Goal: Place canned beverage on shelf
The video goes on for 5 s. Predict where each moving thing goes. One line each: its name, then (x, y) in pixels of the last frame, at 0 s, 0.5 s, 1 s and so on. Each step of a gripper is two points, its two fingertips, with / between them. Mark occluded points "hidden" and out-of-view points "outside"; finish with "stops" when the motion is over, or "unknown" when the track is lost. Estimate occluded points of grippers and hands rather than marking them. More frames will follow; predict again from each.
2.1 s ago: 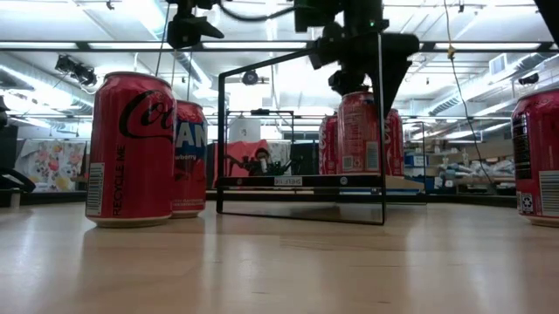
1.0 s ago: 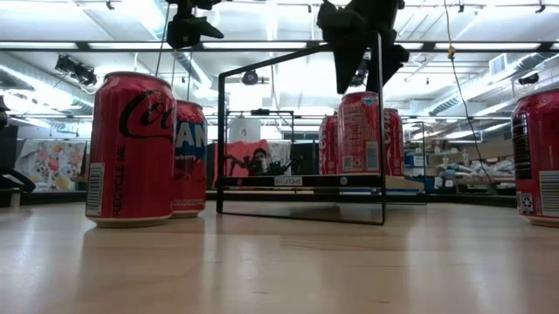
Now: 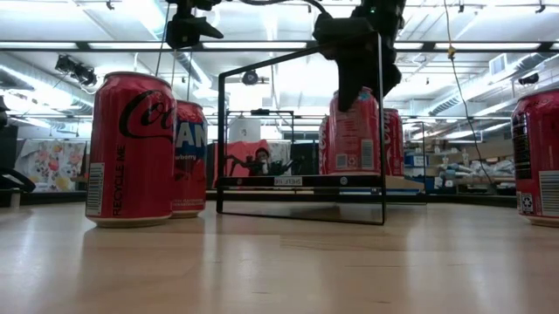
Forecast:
red Coca-Cola can: (355, 132) (355, 130) (358, 130) (360, 131) (360, 131) (356, 131) (335, 131) (317, 132) (310, 138) stops
robot's right gripper: (345, 112)/(361, 122) (365, 109)/(350, 123) (379, 87)/(368, 104) (356, 72)/(370, 88) (340, 97)/(365, 110) (345, 113)/(365, 123) (322, 114)/(334, 123) (307, 109)/(314, 120) (300, 121)/(311, 130) (299, 106)/(311, 119) (374, 69)/(382, 93)

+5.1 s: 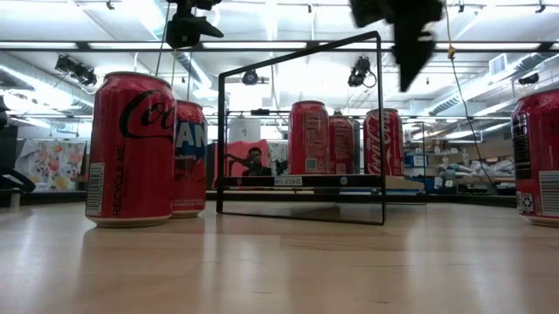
Coca-Cola Zero can with black lettering: (554, 157) (554, 157) (553, 157) (551, 155) (505, 122) (391, 91) (366, 98) (364, 111) (362, 125) stops
robot's right gripper: (398, 66)/(404, 93) (489, 55)/(517, 77) (528, 99)/outside outside (554, 90)/(515, 119) (396, 67)/(386, 89) (384, 92)/(360, 108) (379, 97)/(350, 114) (382, 53)/(368, 78) (362, 63)/(384, 89) (354, 83)/(376, 101)

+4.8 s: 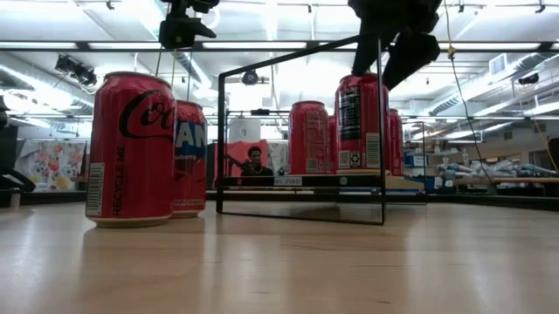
Coca-Cola Zero can with black lettering: (362, 125) (359, 125) (352, 122) (347, 121) (344, 122) (343, 123) (343, 123) (343, 123) (336, 125) (329, 127) (316, 128)
robot's right gripper: (355, 77)/(379, 96) (350, 88)/(368, 105) (351, 78)/(341, 100) (362, 82)/(331, 97) (355, 71)/(333, 93) (366, 59)/(371, 90) (351, 84)/(367, 111) (363, 124)/(374, 140) (353, 136)/(366, 146) (354, 131)/(361, 143) (342, 128)/(350, 140)

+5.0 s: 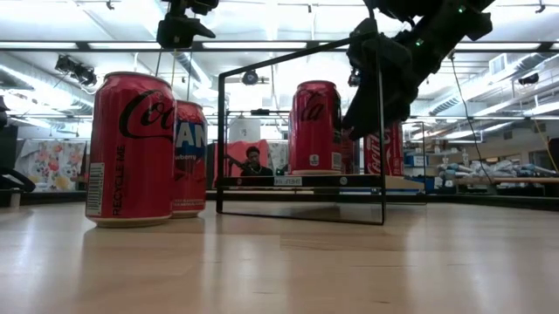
Coca-Cola Zero can with black lettering: (316, 128) (309, 129) (299, 128) (295, 129) stops
Coca-Cola Zero can with black lettering: (132, 150) (132, 150) (132, 150) (132, 150) (132, 150) (132, 150) (132, 150) (132, 150) (132, 150) (165, 131) (222, 122)
robot's left gripper: (214, 37)/outside (214, 37)/outside (214, 37)/outside (214, 37)/outside (181, 13)/outside outside (81, 70)/(93, 23) (101, 124)/(136, 106) (130, 131)/(174, 115) (152, 121)/(191, 88) (215, 116)/(257, 68)
robot's right gripper: (342, 128)/(350, 140) (324, 111)/(332, 129) (314, 124)/(324, 142) (307, 117)/(317, 135) (362, 85)/(368, 107) (387, 39)/(391, 59) (410, 12)/(404, 35) outside/(419, 19) outside/(422, 13) outside/(428, 19) outside/(436, 20)

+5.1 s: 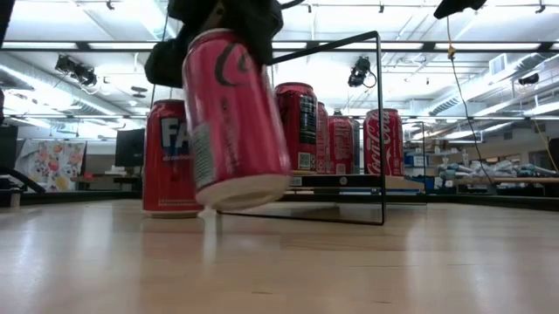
Coca-Cola Zero can with black lettering: (293, 130) (293, 130) (293, 130) (293, 130) (293, 130) (293, 130) hidden hidden (310, 130) hidden hidden
Coca-Cola Zero can with black lettering: (234, 121) (245, 127) (255, 133) (259, 141) (263, 147) (276, 143) (300, 138) (298, 138) (291, 141) (317, 143) (324, 144)
black metal-framed shelf: (316, 148) (316, 148) (316, 148) (316, 148) (316, 148) (321, 148) (329, 148) stops
robot's left gripper: (223, 113)/(264, 65) (253, 102)/(292, 57) (251, 115)/(281, 79) (259, 113)/(289, 68) (235, 113)/(285, 67) (267, 112)/(290, 64) (311, 95)/(262, 63) (308, 95)/(274, 51) (253, 110)/(314, 68) (279, 111)/(350, 74) (284, 110)/(350, 68)

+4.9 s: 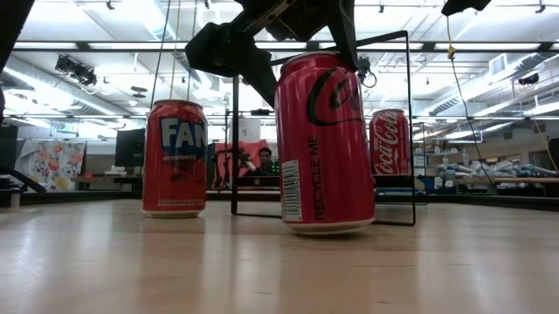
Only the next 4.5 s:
Coca-Cola Zero can with black lettering: (324, 145) (324, 140) (298, 140) (305, 140) (321, 140) (321, 140) (315, 140) (317, 137) (324, 136) (334, 137)
robot's left gripper: (284, 111)/(350, 70) (280, 109)/(351, 65) (226, 98)/(336, 41) (260, 74)/outside (300, 77)/(235, 36) (343, 65)/(273, 15) (353, 91)/(295, 40) (330, 104)/(329, 47) (309, 114)/(360, 65) (313, 114)/(373, 65)
robot's right gripper: outside/(445, 16) outside/(440, 10) outside outside outside outside outside outside stops

